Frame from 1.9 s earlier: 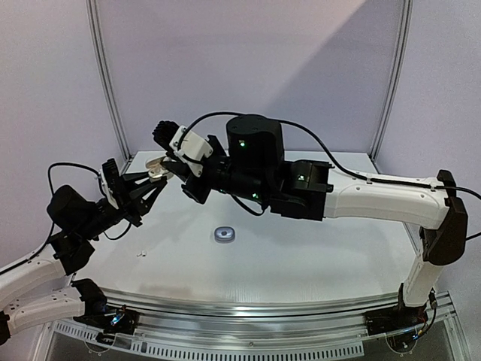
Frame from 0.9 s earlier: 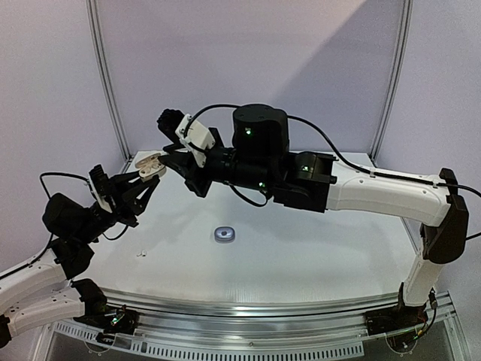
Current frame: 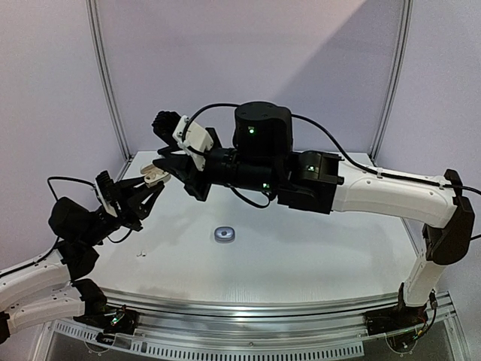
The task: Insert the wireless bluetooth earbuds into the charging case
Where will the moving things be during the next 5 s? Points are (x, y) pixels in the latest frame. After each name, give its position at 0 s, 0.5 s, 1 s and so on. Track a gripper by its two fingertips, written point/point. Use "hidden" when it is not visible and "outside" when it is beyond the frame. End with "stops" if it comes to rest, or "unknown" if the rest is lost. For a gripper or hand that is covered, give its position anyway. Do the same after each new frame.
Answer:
robot's right gripper: (155, 163)/(158, 156) (155, 170)/(158, 163) (157, 168)/(160, 161) (159, 166)/(162, 159) (161, 165)/(165, 158) (162, 167)/(165, 160) (164, 167)/(167, 160) (166, 166)/(172, 156) (166, 165)/(169, 159) (166, 159)/(169, 153) (236, 164)/(241, 161)

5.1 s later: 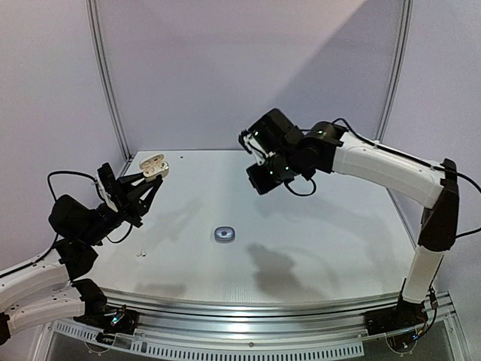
robot's right gripper: (252, 183)/(256, 181) (280, 263)/(284, 260) (278, 273)/(282, 271) (275, 277)/(283, 273) (264, 266)/(284, 252) (268, 273)/(276, 259) (271, 275)/(278, 266) (277, 275)/(282, 269) stops

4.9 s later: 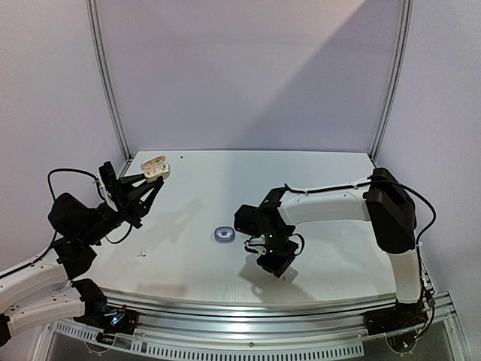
white charging case: (156, 168) (157, 163) (165, 154) (171, 141) (164, 133) (159, 140) (158, 144) stops
white earbud: (283, 276) hidden (195, 110) (191, 99) (182, 106) (171, 117) hidden hidden hidden hidden hidden
robot's left gripper: (156, 173)/(161, 180) (158, 170)/(162, 177) (164, 166)/(169, 173) (167, 139)/(172, 146) (163, 138)/(168, 145) (159, 146)/(164, 154) stops
robot's right gripper: (279, 274)/(282, 271) (247, 229)/(251, 225) (202, 113)/(207, 110) (189, 85)/(193, 81) (178, 100)/(182, 95) (165, 112)/(170, 106) (159, 131)/(164, 124) (159, 140)/(163, 133) (162, 134)/(166, 128) (163, 137)/(167, 130) (163, 140)/(167, 133)

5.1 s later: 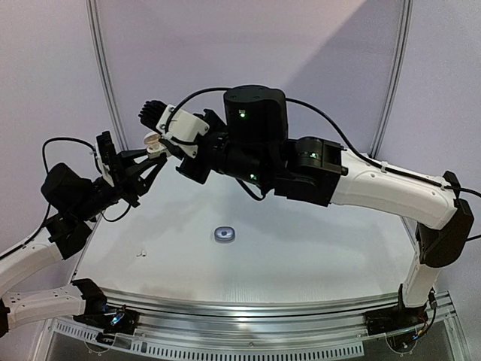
white charging case: (159, 144) (159, 144) (159, 144) (158, 143) (156, 142) (153, 140) (144, 133) (123, 123) (119, 126) (133, 133) (123, 117)
white earbud: hidden hidden hidden hidden hidden hidden (148, 133) (128, 121) (124, 121) (139, 127) (127, 112)
robot's left gripper: (160, 149)/(164, 157) (160, 149)/(164, 156) (160, 148)/(164, 156) (159, 148)/(163, 155) (159, 148)/(163, 155) (155, 145)/(159, 152) (147, 136)/(152, 140) (123, 127)/(129, 129) (120, 133)/(125, 137) (137, 141)/(136, 146) (129, 124)/(125, 130)
robot's right gripper: (163, 140)/(167, 133) (162, 140)/(166, 133) (163, 140)/(167, 133) (163, 141)/(167, 133) (160, 141)/(168, 128) (150, 145)/(161, 128) (174, 82)/(204, 61) (215, 100)/(243, 97) (182, 138)/(207, 127) (189, 140)/(205, 122) (159, 116)/(173, 103)

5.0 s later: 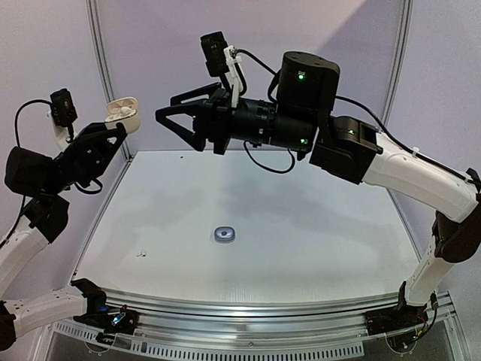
white charging case: (123, 116) (124, 114) (125, 113) (125, 112) (125, 111) (124, 111) (126, 113) (141, 112) (165, 108) (209, 107) (247, 113)
white earbud: (126, 111) (128, 108) (129, 107) (129, 106) (128, 105) (127, 105) (129, 108) (144, 107) (169, 102) (213, 102) (251, 108)
robot's left gripper: (129, 124)/(124, 130) (131, 121)/(126, 128) (131, 121)/(126, 128) (131, 120)/(126, 126) (130, 118)/(125, 124) (131, 119)/(126, 125) (130, 120)/(125, 126) (136, 121)/(129, 131) (145, 139)/(136, 157) (156, 167)/(159, 193) (143, 224)/(149, 238)
robot's right gripper: (157, 116)/(172, 103) (142, 128)/(155, 112) (138, 127)/(148, 116) (133, 123)/(140, 115) (129, 121)/(134, 115) (127, 125)/(133, 118) (128, 126)/(133, 120) (136, 135)/(140, 129) (166, 121)/(172, 116) (223, 121)/(229, 117) (255, 124)/(260, 120)

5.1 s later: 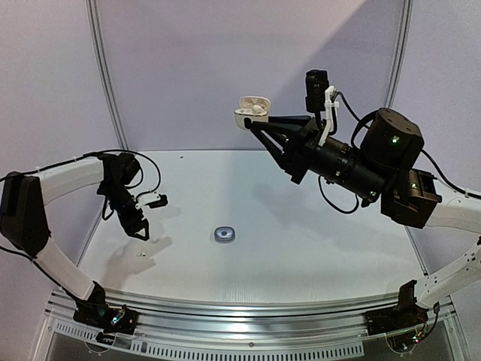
white charging case: (253, 114) (244, 123) (239, 129) (239, 129) (239, 129) (239, 129) (239, 129) (231, 124) (212, 113) (179, 101) (174, 103)
white earbud: (257, 109) (249, 118) (243, 124) (243, 125) (243, 125) (243, 125) (243, 125) (234, 120) (216, 110) (181, 99) (174, 102)
white earbud: (141, 254) (141, 254) (141, 254) (141, 254) (141, 254) (141, 254) (144, 249) (139, 171) (125, 66) (142, 78) (144, 92)
robot's left gripper: (141, 225)/(148, 239) (141, 241)/(146, 252) (144, 248)/(148, 256) (144, 249)/(147, 257) (145, 252)/(147, 259) (144, 252)/(146, 258) (145, 253)/(146, 257) (160, 176)/(162, 180) (126, 58)/(128, 59) (133, 65)/(134, 67) (146, 85)/(149, 87)
robot's right gripper: (254, 125)/(259, 121) (248, 132)/(253, 128) (240, 140)/(246, 136) (240, 140)/(246, 136) (240, 140)/(246, 136) (240, 140)/(246, 136) (240, 141)/(246, 136) (240, 142)/(246, 137) (213, 122)/(219, 117) (179, 116)/(186, 111) (169, 118)/(177, 112)

